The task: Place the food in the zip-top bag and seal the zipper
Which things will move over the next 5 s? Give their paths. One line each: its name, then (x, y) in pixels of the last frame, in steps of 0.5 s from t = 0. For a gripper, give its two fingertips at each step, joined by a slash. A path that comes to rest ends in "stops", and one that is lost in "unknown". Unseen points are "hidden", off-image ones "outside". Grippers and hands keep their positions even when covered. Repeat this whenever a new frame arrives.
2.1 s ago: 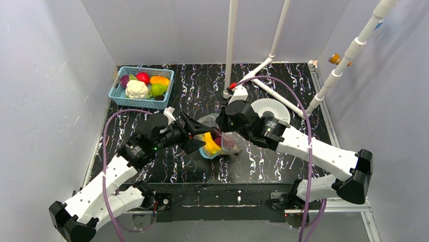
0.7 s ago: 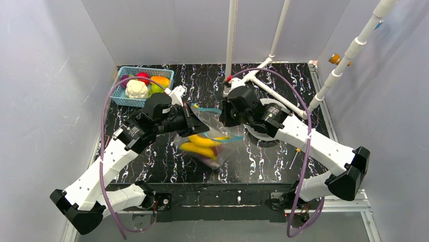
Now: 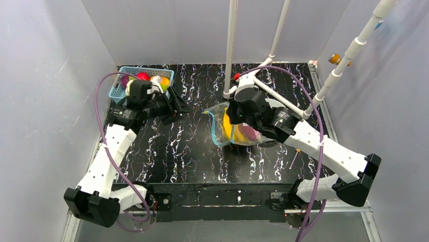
clear zip-top bag with blue zipper: (233, 125) (224, 128) (228, 129) (226, 130) (224, 130) stops
green pear: (158, 90) hidden (158, 89) (156, 89) (153, 90) (151, 83) (153, 76) (153, 82) (158, 82) (164, 82) (160, 89)
yellow bananas: (233, 129) (219, 134) (223, 133) (222, 134) (220, 136) stops
purple eggplant: (247, 132) (229, 133) (237, 135) (233, 134) (228, 134) (226, 134) (228, 134) (229, 136) stops
robot's left gripper: (182, 117)/(192, 109) (157, 88)/(171, 81) (149, 87)/(163, 83) (151, 96)/(162, 93) (147, 94)/(157, 91) (146, 87)/(157, 83) (144, 81)/(154, 77) (147, 88)/(157, 85) (148, 91)/(163, 87) (152, 82)/(166, 76) (154, 89)/(168, 83)
robot's right gripper: (227, 111)/(227, 111) (227, 110)/(227, 110) (226, 112)/(226, 112) (225, 112)/(225, 112) (225, 113)/(225, 113) (225, 113)/(225, 113) (224, 114)/(224, 114) (222, 116)/(222, 116) stops

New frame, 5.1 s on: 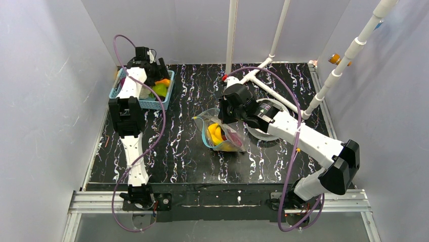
light blue plastic basket: (141, 88) (143, 91) (142, 94) (142, 95) stops
orange mango: (161, 83) (162, 87) (161, 88) (161, 91) (160, 93) (160, 94) (160, 85) (188, 97) (208, 116) (211, 121) (213, 126)
green pear: (160, 90) (158, 96) (158, 99) (157, 101) (157, 102) (156, 102) (160, 99) hidden hidden hidden hidden
dark round plum: (160, 99) (158, 104) (158, 107) (159, 109) (158, 111) (155, 112) (153, 112) hidden hidden hidden hidden
robot's left gripper: (155, 85)/(169, 79) (150, 92)/(164, 88) (153, 95)/(160, 92) (152, 96)/(160, 93) (152, 96)/(163, 89) (156, 95)/(162, 91) (149, 74)/(156, 69) (198, 114)/(204, 111) (202, 124)/(208, 121) (197, 127)/(209, 121) (179, 114)/(196, 112)

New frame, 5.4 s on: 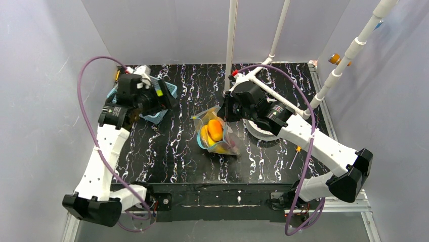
green pear: (161, 94) (159, 92) (157, 91) (155, 89) (154, 87) (152, 85) (150, 83) (150, 97) (152, 105) stops
white cauliflower: hidden hidden hidden hidden hidden hidden (139, 90) (140, 97) (141, 101) stops
robot's left gripper: (159, 107)/(177, 101) (152, 98)/(168, 92) (152, 94)/(167, 91) (153, 99)/(166, 97) (146, 89)/(160, 85) (152, 91)/(165, 86) (141, 79)/(156, 73) (141, 97)/(157, 91) (143, 100)/(159, 94) (146, 104)/(164, 101) (146, 104)/(161, 101)

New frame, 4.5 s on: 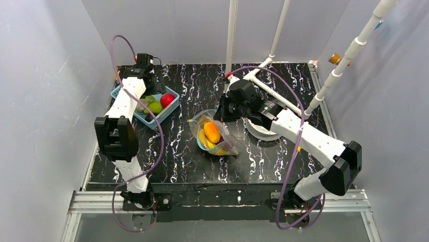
green pear: (154, 107) (153, 108) (153, 108) (167, 96) (201, 114) (217, 128) (222, 139) (221, 140) (224, 138) stops
robot's left gripper: (144, 98)/(161, 94) (147, 108)/(163, 105) (148, 109)/(160, 107) (155, 98)/(167, 93) (197, 118)/(204, 118) (206, 126)/(213, 127) (192, 120)/(207, 121) (162, 102)/(175, 94) (164, 102)/(174, 92) (163, 108)/(174, 98) (163, 105)/(171, 99)

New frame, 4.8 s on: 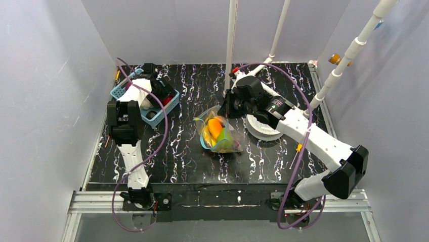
red apple: (166, 100) (163, 94) (164, 88) (183, 98) (198, 112) (208, 124) (216, 134) stops
robot's left gripper: (163, 107)/(174, 97) (161, 105)/(169, 98) (156, 93)/(164, 85) (182, 106)/(188, 103) (196, 121)/(202, 119) (199, 126)/(211, 123) (184, 116)/(201, 115) (144, 111)/(163, 106) (143, 110)/(157, 107) (140, 114)/(155, 112) (141, 118)/(152, 116)

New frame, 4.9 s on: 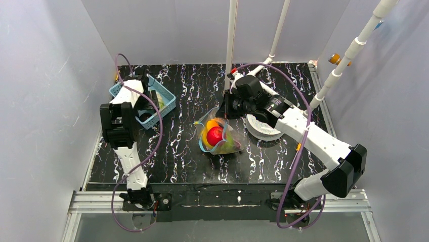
clear zip-top bag with blue zipper: (220, 133) (219, 133) (217, 132) (217, 132) (213, 133) (210, 133) (211, 131) (217, 127) (217, 127) (204, 146) (202, 147)
green pear: (227, 142) (226, 142) (224, 141) (223, 140) (219, 142) (217, 142) (218, 139) (224, 135) (225, 134) (214, 159) (213, 158)
red apple: (216, 136) (215, 136) (213, 135) (212, 134) (207, 136) (205, 136) (206, 136) (210, 136) (212, 135) (207, 142) (205, 142)
dark round plum: (145, 116) (145, 116) (156, 113) (188, 120) (198, 122) (200, 121) (200, 121) (201, 121) (202, 121) hidden hidden
yellow bananas: (208, 139) (208, 139) (206, 138) (205, 138) (201, 139) (198, 139) (201, 137) (208, 135) (208, 135) (193, 156) (192, 158)
purple eggplant: (234, 143) (233, 143) (231, 143) (231, 142) (227, 142) (225, 141) (226, 136) (231, 127) (231, 127) (207, 160) (206, 163)
robot's left gripper: (138, 117)/(153, 114) (141, 118)/(152, 116) (141, 108)/(153, 103) (187, 114)/(194, 114) (197, 118)/(206, 118) (194, 118)/(211, 118) (187, 120)/(206, 120) (181, 132)/(191, 131) (192, 135)/(200, 134) (201, 132)/(202, 132) (198, 138)/(199, 137)
robot's right gripper: (216, 114)/(216, 114) (216, 115)/(216, 115) (215, 113)/(215, 113) (213, 112)/(213, 112) (208, 113)/(208, 113) (208, 112)/(208, 112) (208, 109)/(208, 109) (208, 109)/(208, 109) (208, 109)/(208, 109) (213, 114)/(213, 114) (211, 119)/(216, 117)

